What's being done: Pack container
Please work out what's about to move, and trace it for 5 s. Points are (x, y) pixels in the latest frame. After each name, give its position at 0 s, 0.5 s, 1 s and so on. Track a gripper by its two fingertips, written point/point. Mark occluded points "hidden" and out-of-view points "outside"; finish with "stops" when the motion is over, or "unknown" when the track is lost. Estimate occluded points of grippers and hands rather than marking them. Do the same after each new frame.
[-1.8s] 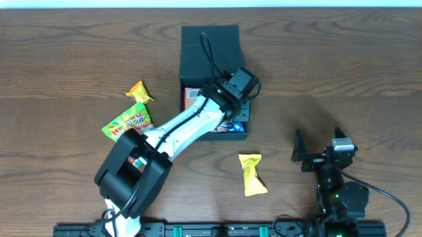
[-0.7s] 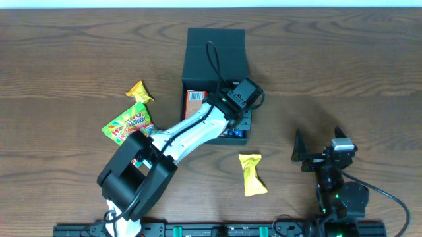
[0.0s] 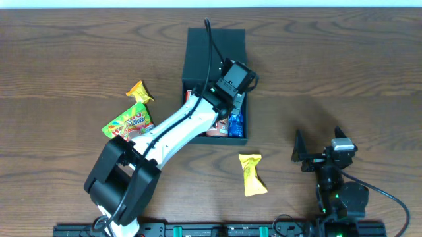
robot's left gripper: (223, 93)/(225, 94) (215, 103)/(218, 104) (218, 107)/(219, 107) (223, 89)/(225, 90) (213, 102)/(215, 103) (217, 94)/(218, 94) (188, 87)/(194, 87) (131, 137)/(154, 126) (111, 156)/(139, 134) (125, 126)/(153, 109) (119, 108)/(143, 89)

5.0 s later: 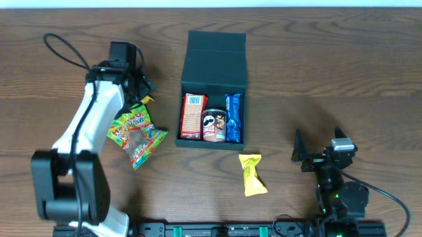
small yellow snack packet: (140, 93) (140, 93) hidden hidden hidden hidden hidden hidden hidden hidden (189, 107)
robot's left gripper: (119, 108)/(143, 89) (130, 104)/(153, 88) (133, 103)/(153, 90) (132, 98)/(144, 92) (133, 98)/(144, 92) (130, 96)/(144, 90) (131, 99)/(145, 92) (133, 98)/(144, 92) (135, 98)/(143, 94) (141, 95)/(150, 93) (173, 95)/(182, 92)

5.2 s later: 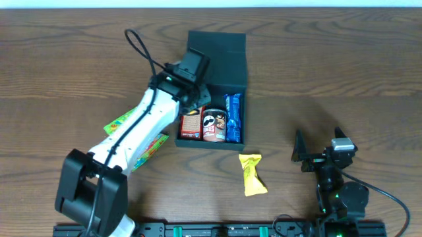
small yellow snack packet: (189, 107) hidden hidden hidden hidden (218, 101) stops
robot's left gripper: (192, 101)/(200, 97) (223, 105)/(228, 99) (213, 102)/(221, 89) (222, 92)/(232, 78) (228, 84)/(239, 71) (185, 84)/(210, 88) (100, 122)/(139, 108) (118, 154)/(147, 137) (125, 147)/(151, 131) (123, 150)/(149, 134) (131, 147)/(147, 139)

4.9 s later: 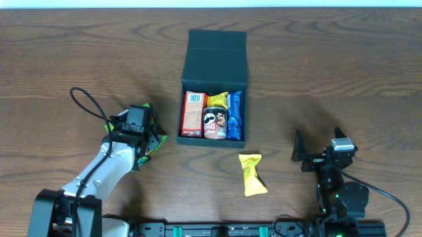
green Haribo candy bag: (136, 136) (137, 125) (137, 114) (166, 104) (201, 107) (201, 109) (202, 112) stops
robot's left gripper: (130, 149)/(148, 138) (134, 143)/(143, 140) (129, 130)/(138, 129) (159, 108)/(168, 109) (192, 107)/(200, 109) (204, 114)/(212, 116) (189, 114)/(197, 116) (193, 102)/(200, 103) (176, 121)/(196, 125) (184, 125)/(199, 128) (189, 118)/(194, 118)

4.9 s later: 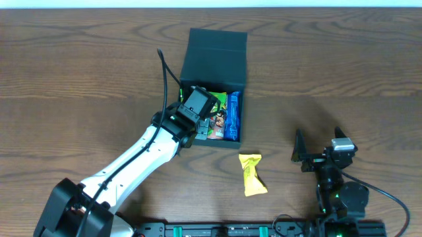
green Haribo candy bag: (202, 113) (202, 111) (202, 109) (202, 108) (202, 108) (202, 108) (202, 109) (201, 109) (207, 111) (210, 112) (211, 112)
blue cookie pack: (232, 116) (232, 116) (232, 116) (232, 116) (232, 116) (232, 116) (233, 116) (235, 115) (240, 115) stops
small Pringles can: (214, 123) (214, 123) (214, 123) (214, 123) (214, 123) (214, 123) (215, 123) (216, 123) (222, 124) stops
robot's left gripper: (189, 120)/(195, 121) (193, 111)/(194, 112) (192, 107)/(193, 107) (191, 108)/(202, 109) (190, 111)/(191, 111) (199, 119)/(200, 119) (196, 125)/(197, 125) (200, 134)/(200, 134) (217, 134)/(218, 134) (206, 109)/(206, 109) (209, 105)/(209, 105)

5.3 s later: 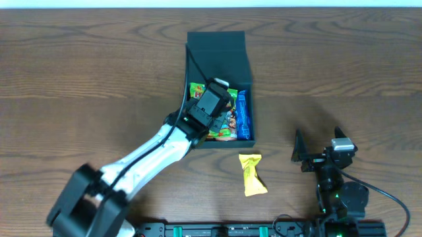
robot's left gripper: (210, 105)/(210, 105) (217, 110)/(217, 110) (215, 118)/(215, 118) (215, 120)/(215, 120) (221, 108)/(221, 108) (225, 102)/(225, 102) (224, 105)/(224, 105) (189, 122)/(189, 122) (195, 127)/(196, 127) (210, 134)/(211, 134) (203, 136)/(203, 137)

